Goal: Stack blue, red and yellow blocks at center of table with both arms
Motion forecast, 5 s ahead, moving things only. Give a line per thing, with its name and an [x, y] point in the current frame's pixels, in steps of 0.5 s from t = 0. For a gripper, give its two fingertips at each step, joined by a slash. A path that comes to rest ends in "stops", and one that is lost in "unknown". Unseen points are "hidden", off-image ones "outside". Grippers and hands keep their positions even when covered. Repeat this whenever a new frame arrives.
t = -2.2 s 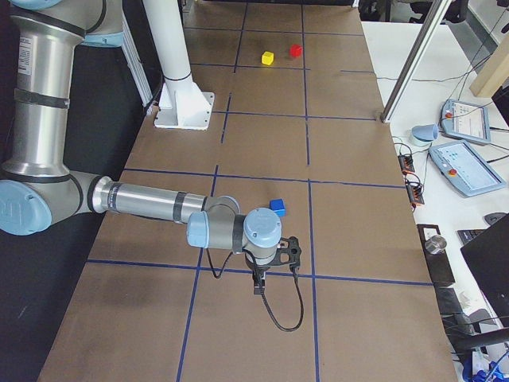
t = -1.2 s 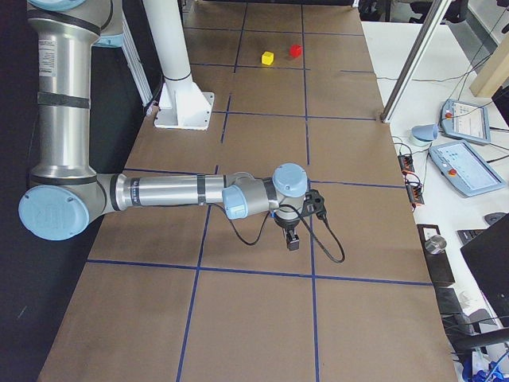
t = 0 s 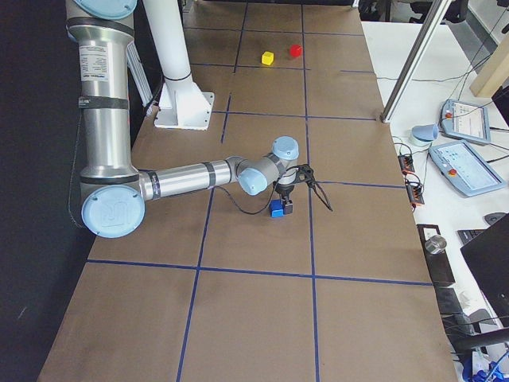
blue block: [277, 208] [277, 209] [278, 203] [282, 182] [286, 161] [288, 141] [288, 125] [287, 110] stops
robot's right gripper: [280, 194]/[286, 213] [275, 200]/[280, 219] [273, 202]/[278, 219] [274, 203]/[277, 214] [282, 170]/[284, 180] [287, 137]/[287, 145] [290, 116]/[289, 123] [286, 110]/[285, 117] [284, 110]/[284, 116] [289, 104]/[289, 115] [311, 100]/[311, 114]

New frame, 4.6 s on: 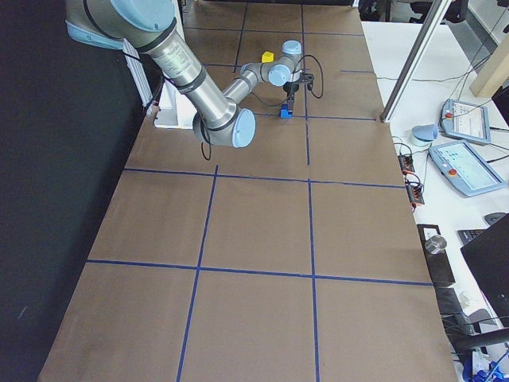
red block: hidden hidden [295, 51] [295, 51] [295, 51] [295, 51] [295, 51] [295, 51] [297, 52] [300, 54] [301, 62]
robot's left gripper: [269, 4]/[268, 10] [270, 4]/[268, 9] [273, 3]/[271, 9] [284, 2]/[281, 8] [292, 7]/[287, 12] [294, 28]/[286, 33] [295, 45]/[287, 49] [293, 51]/[285, 55] [294, 55]/[287, 59] [298, 57]/[294, 60] [302, 65]/[299, 69]
robot's right gripper: [294, 102]/[293, 114] [316, 105]/[316, 119] [325, 142]/[331, 158] [305, 190]/[316, 210] [263, 240]/[272, 265] [251, 252]/[255, 280] stops

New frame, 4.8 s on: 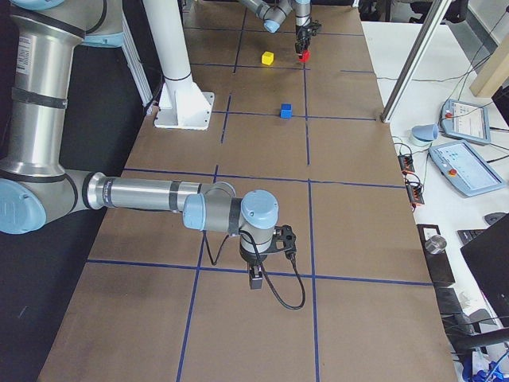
red block: [303, 56] [297, 71] [291, 86] [285, 98] [281, 103] [284, 101] stops
robot's left gripper: [301, 59]/[297, 63] [301, 75]/[299, 78] [295, 88]/[295, 93] [285, 98]/[285, 104] [282, 101]/[282, 107] [285, 100]/[285, 106] stops

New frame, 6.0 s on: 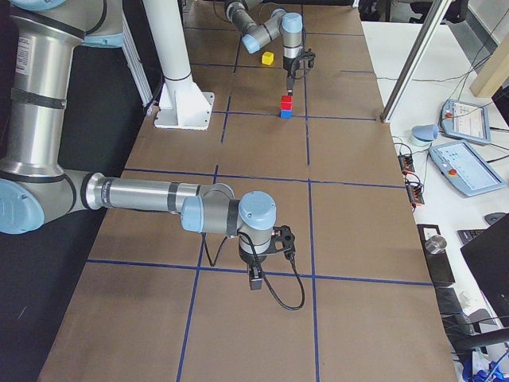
yellow block: [267, 58] [267, 58] [267, 58] [267, 58] [267, 58] [267, 58] [267, 58] [269, 58] [272, 59] [280, 69] [283, 77]
robot's left gripper: [293, 82]/[291, 91] [287, 53]/[282, 59] [275, 44]/[268, 50] [272, 46]/[267, 52] [271, 53]/[266, 60] [269, 58]/[264, 65] [268, 62]/[263, 68] [267, 63]/[264, 68] [273, 63]/[270, 68] [283, 73]/[282, 79] [290, 83]/[289, 89]

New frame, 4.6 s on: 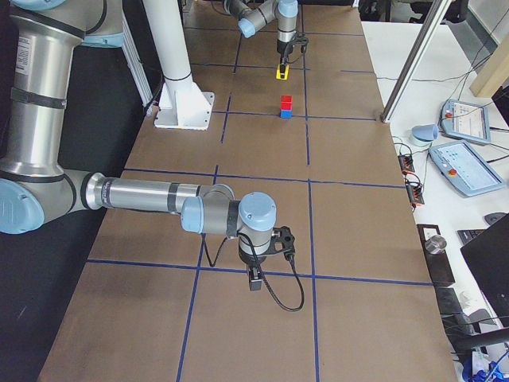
yellow block: [282, 72] [284, 79] [285, 86] [286, 91] stops
robot's left gripper: [287, 77]/[286, 83] [289, 85]/[289, 91] [289, 91]/[288, 97] [288, 92]/[288, 98] [288, 92]/[288, 99] [289, 93]/[289, 99] [289, 93]/[289, 99] [290, 93]/[290, 99] [290, 93]/[290, 100] [291, 90]/[291, 99] [296, 82]/[296, 92]

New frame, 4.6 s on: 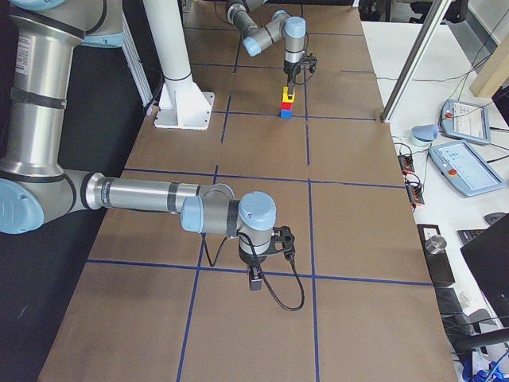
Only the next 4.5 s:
robot's left gripper: [292, 89]/[292, 98] [298, 77]/[298, 86] [302, 45]/[300, 52] [300, 14]/[297, 20] [282, 1]/[279, 7] [274, 0]/[271, 6] stops
robot's right gripper: [250, 256]/[254, 284] [250, 256]/[254, 284] [250, 255]/[254, 283] [253, 247]/[256, 275] [257, 247]/[260, 275] stops

